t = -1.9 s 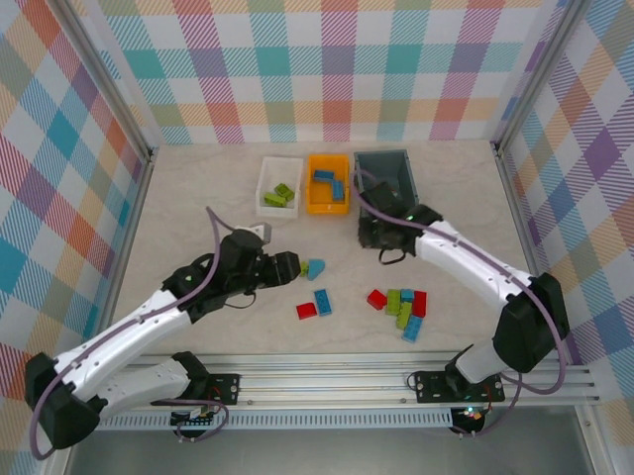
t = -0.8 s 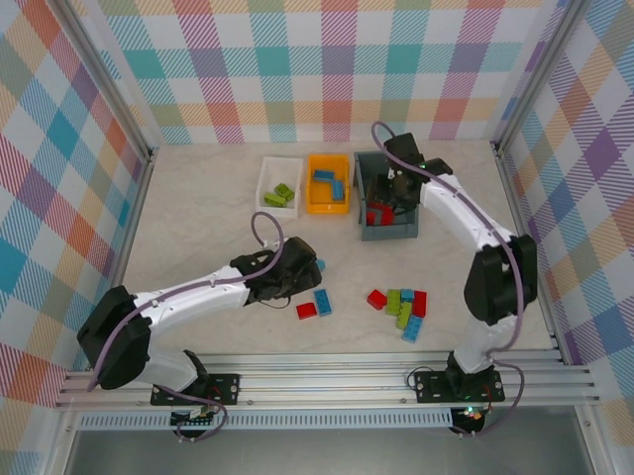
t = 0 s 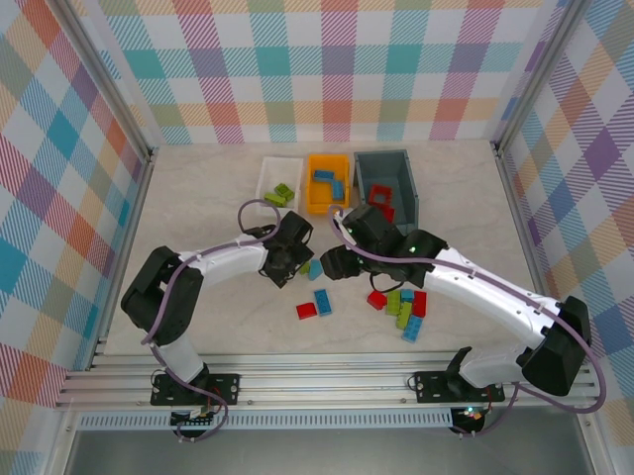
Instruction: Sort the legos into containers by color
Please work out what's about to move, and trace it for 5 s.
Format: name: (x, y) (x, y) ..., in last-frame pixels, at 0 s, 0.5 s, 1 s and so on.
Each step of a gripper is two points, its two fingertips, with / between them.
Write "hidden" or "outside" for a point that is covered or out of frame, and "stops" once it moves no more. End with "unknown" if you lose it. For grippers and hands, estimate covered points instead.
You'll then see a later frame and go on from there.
robot's left gripper: (286, 275)/(303, 258) (294, 273)/(310, 257) (297, 275)/(310, 263) (288, 259)/(297, 252) (279, 177)/(288, 170) (273, 186)/(290, 174) (274, 177)/(281, 173) (280, 194)/(285, 191) (275, 175)/(279, 172) (273, 186)/(276, 183) (279, 195)/(282, 193)
robot's right gripper: (326, 261)/(346, 253) (326, 262)/(346, 254) (326, 262)/(346, 254) (323, 261)/(343, 253) (302, 208)/(321, 206) (301, 217)/(320, 215) (315, 227)/(334, 226) (316, 228)/(335, 227) (318, 232)/(337, 230) stops

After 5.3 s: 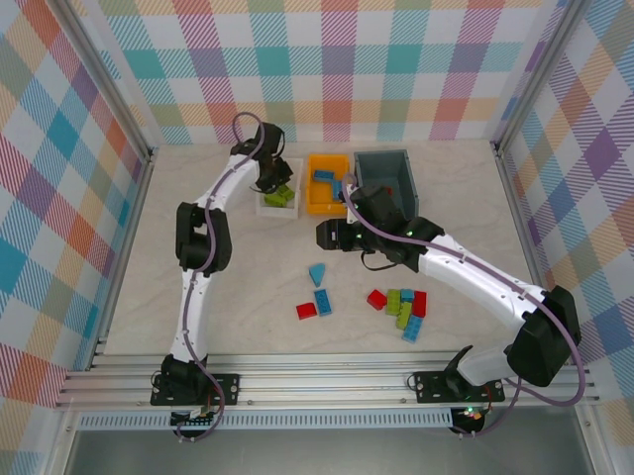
blue wedge brick: (316, 273) (316, 273) (316, 273) (316, 273) (316, 273) (316, 273) (316, 273) hidden hidden hidden (320, 255)
small red brick: (376, 299) (376, 299) (376, 299) (376, 299) (376, 301) (376, 302) hidden (393, 204) (395, 207) (397, 210) (398, 212)
robot's left gripper: (281, 184)/(284, 182) (278, 179)/(282, 176) (269, 221)/(285, 213) (295, 310)/(313, 309) (301, 310)/(320, 308) (302, 308)/(322, 306) (320, 272)/(340, 270) (308, 258)/(330, 254) (299, 270)/(325, 263) (304, 274)/(331, 266) (312, 270)/(322, 266)
robot's right gripper: (319, 234)/(337, 233) (320, 238)/(339, 237) (338, 287)/(363, 281) (363, 300)/(387, 290) (367, 304)/(384, 295) (372, 293)/(383, 288) (385, 203)/(396, 201) (385, 197)/(404, 193) (362, 186)/(387, 181) (366, 264)/(388, 259) (363, 265)/(384, 262)

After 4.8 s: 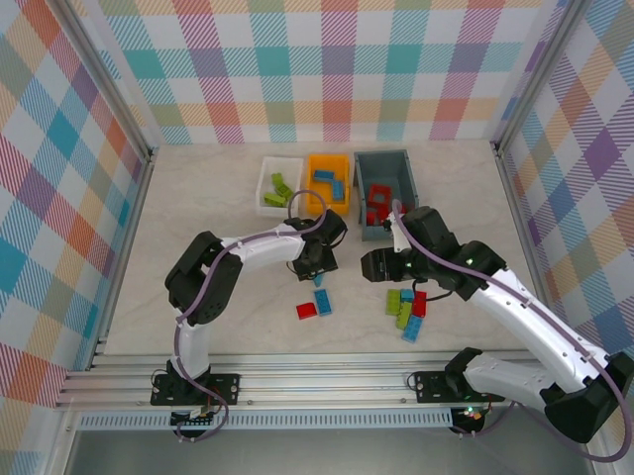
blue wedge brick: (317, 275) (324, 226) (322, 201) (318, 196) hidden (318, 198) stops
long red brick: (419, 304) (419, 304) (419, 304) (419, 304) (419, 304) (419, 304) (419, 304) (417, 303) (417, 303) (417, 303) (428, 294)
robot's left gripper: (309, 273)/(326, 267) (317, 235)/(328, 231) (320, 183)/(331, 180) (319, 186)/(338, 182) (339, 175)/(360, 170) (344, 265)/(365, 264) (346, 260)/(367, 259) (344, 256)/(365, 254) (342, 260)/(363, 258) (354, 276)/(375, 276) (359, 281)/(380, 282)
robot's right gripper: (364, 265)/(385, 262) (357, 256)/(377, 254) (345, 222)/(365, 222) (349, 227)/(369, 228) (412, 283)/(431, 294) (412, 305)/(429, 315) (409, 301)/(426, 310) (416, 292)/(433, 302) (415, 294)/(431, 304) (410, 298)/(426, 308) (423, 289)/(432, 294)

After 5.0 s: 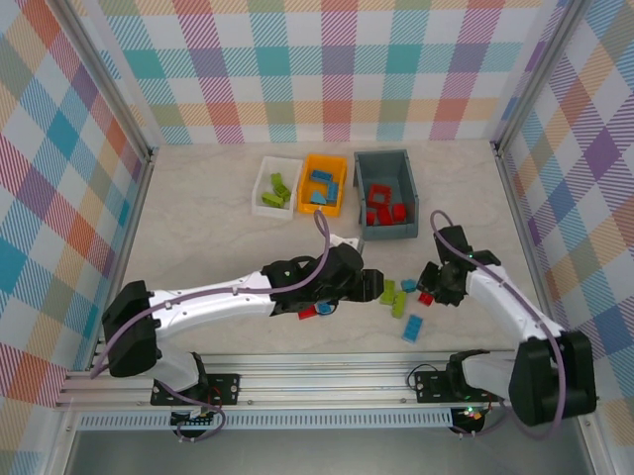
long red brick: (428, 294) (402, 206) (390, 180) (381, 186) (381, 190) stops
long green brick: (387, 291) (387, 291) (387, 291) (387, 291) (387, 291) (387, 291) (387, 292) (387, 293) (380, 294) (330, 241) (286, 183)
robot's left gripper: (358, 280)/(379, 282) (324, 241)/(347, 238) (319, 245)/(341, 243) (314, 250)/(337, 248) (297, 264)/(321, 260) (359, 282)/(385, 283) (377, 276)/(402, 278) (371, 279)/(393, 281) (376, 286)/(387, 287) (319, 221)/(329, 219) (278, 167)/(287, 165)
robot's right gripper: (423, 288)/(433, 293) (398, 200)/(408, 203) (384, 176)/(394, 177) (375, 183)/(390, 185) (377, 152)/(398, 155) (403, 265)/(424, 267) (412, 276)/(434, 279) (411, 276)/(433, 280) (409, 276)/(431, 279) (362, 270)/(380, 267) (328, 242)/(345, 239)

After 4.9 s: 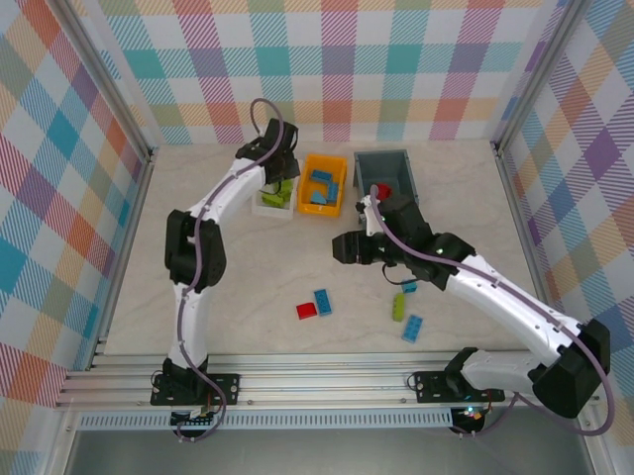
red sloped brick: (306, 311) (306, 311) (306, 311) hidden hidden hidden hidden hidden (382, 183) stops
robot's left gripper: (279, 171)/(288, 169) (272, 172)/(288, 169) (255, 166)/(277, 161) (213, 255)/(236, 246) (196, 266)/(218, 256) (193, 268)/(215, 257) (240, 252)/(260, 243) (308, 251)/(328, 246) (322, 248)/(342, 244) (316, 271)/(341, 270) (377, 298)/(403, 306)
robot's right gripper: (332, 246)/(350, 243) (325, 241)/(344, 238) (303, 288)/(322, 281) (285, 316)/(302, 295) (302, 322)/(308, 295) (304, 316)/(306, 304) (334, 229)/(343, 221) (377, 171)/(389, 170) (373, 169)/(392, 169) (370, 156)/(392, 155) (408, 243)/(436, 246)

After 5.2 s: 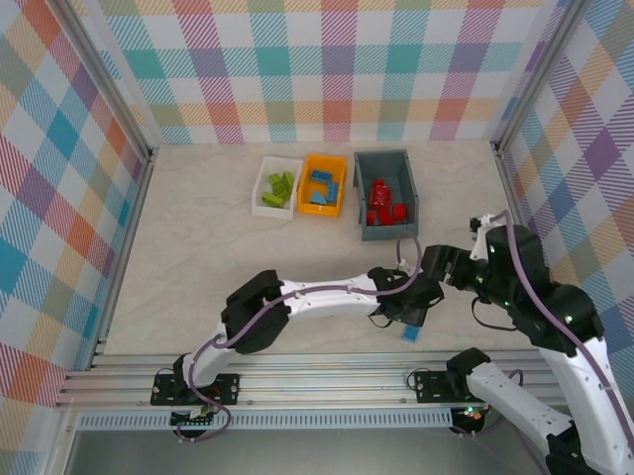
robot's left gripper: (389, 302)/(414, 310) (392, 301)/(399, 304) (327, 239)/(334, 239) (272, 176)/(278, 174) (270, 178)/(279, 176) (270, 172)/(290, 169) (328, 267)/(351, 272) (325, 268)/(349, 272) (320, 267)/(344, 270) (308, 262)/(333, 262) (267, 240)/(289, 230)
robot's right gripper: (424, 253)/(452, 258) (429, 258)/(456, 264) (392, 239)/(416, 241) (322, 251)/(344, 246) (299, 237)/(323, 229) (371, 248)/(398, 257) (391, 273)/(421, 283) (391, 281)/(419, 287) (398, 287)/(414, 290) (382, 279)/(393, 279) (314, 202)/(325, 201)

